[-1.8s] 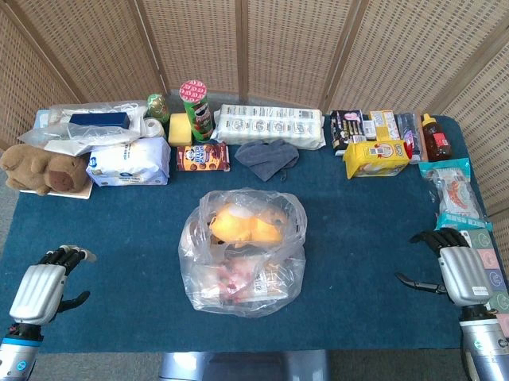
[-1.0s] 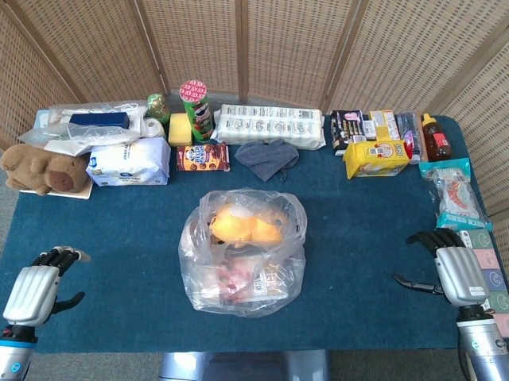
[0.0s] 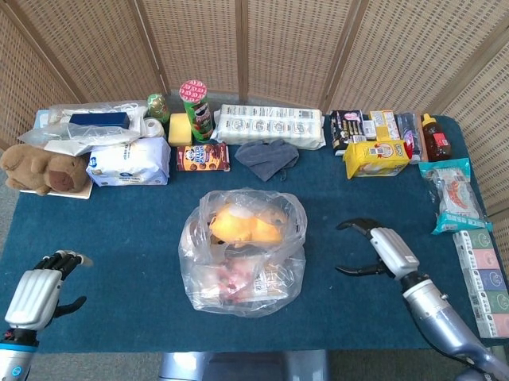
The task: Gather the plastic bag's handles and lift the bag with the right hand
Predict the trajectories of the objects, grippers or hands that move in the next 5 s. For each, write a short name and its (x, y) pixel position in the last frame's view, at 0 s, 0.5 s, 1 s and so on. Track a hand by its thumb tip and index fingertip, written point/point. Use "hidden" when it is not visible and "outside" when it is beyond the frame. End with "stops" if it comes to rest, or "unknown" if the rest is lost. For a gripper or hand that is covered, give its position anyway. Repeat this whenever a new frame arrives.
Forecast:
left robot hand: (86, 298)/(92, 264) (84, 298)/(90, 264) (80, 298)/(85, 264) (80, 298)/(84, 264) (82, 298)/(86, 264) (85, 298)/(90, 264) (84, 298)/(90, 264) (87, 294)/(94, 260) (127, 257)/(139, 227) (179, 234)/(197, 207) (205, 224)/(224, 207)
right robot hand: (336, 268)/(336, 228) (303, 260)/(304, 223) (281, 248)/(275, 225) (264, 225)/(248, 218) (289, 200)/(252, 204) (312, 182)/(278, 193) (312, 186)/(284, 200) (320, 194)/(280, 210) (321, 193)/(280, 208) (324, 192)/(281, 207) (326, 192)/(281, 205)

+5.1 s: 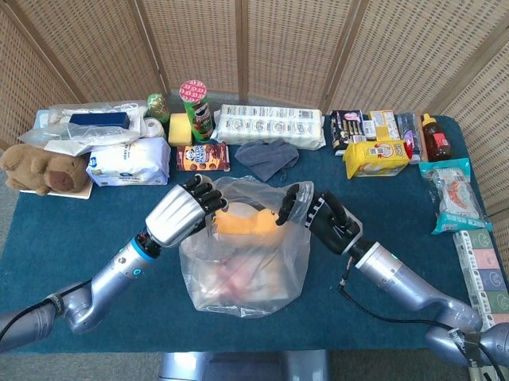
left robot hand: (209, 222)/(227, 208) (213, 213)/(227, 198) (221, 207)/(241, 181) (238, 203)/(260, 171) (250, 203)/(275, 171) (256, 203)/(284, 170) (260, 203)/(288, 167) (265, 203)/(295, 169) (266, 203)/(297, 167) (265, 203)/(296, 165) (262, 202)/(293, 163)
right robot hand: (326, 192)/(281, 205) (320, 199)/(270, 209) (317, 203)/(261, 212) (303, 204)/(251, 216) (290, 206)/(244, 218) (282, 208)/(240, 218) (277, 210)/(234, 218) (275, 206)/(228, 220) (272, 207)/(224, 222) (273, 207)/(222, 228) (276, 205)/(225, 231)

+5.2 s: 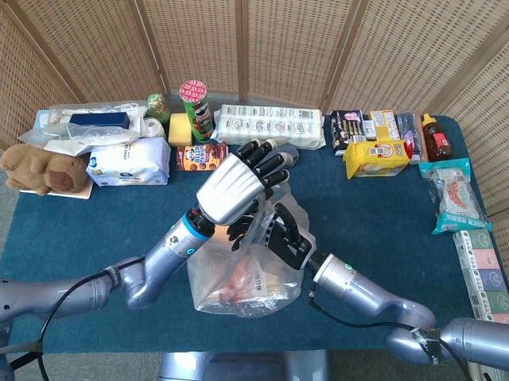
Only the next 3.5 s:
clear plastic bag with items: (247, 252) (247, 248) (247, 246) (248, 247) (249, 246) (254, 241) (268, 233) (286, 232)
left robot hand: (260, 202)/(291, 163) (249, 200)/(286, 160) (236, 197)/(276, 154) (214, 198)/(254, 149) (171, 210)/(202, 157) (121, 239)/(137, 183) (87, 272)/(93, 213) (66, 297)/(65, 237)
right robot hand: (278, 204)/(227, 231) (284, 200)/(237, 220) (287, 197)/(241, 213) (287, 194)/(244, 214) (284, 195)/(254, 213) (284, 198)/(271, 202) (290, 182)/(284, 184) (303, 156)/(293, 168)

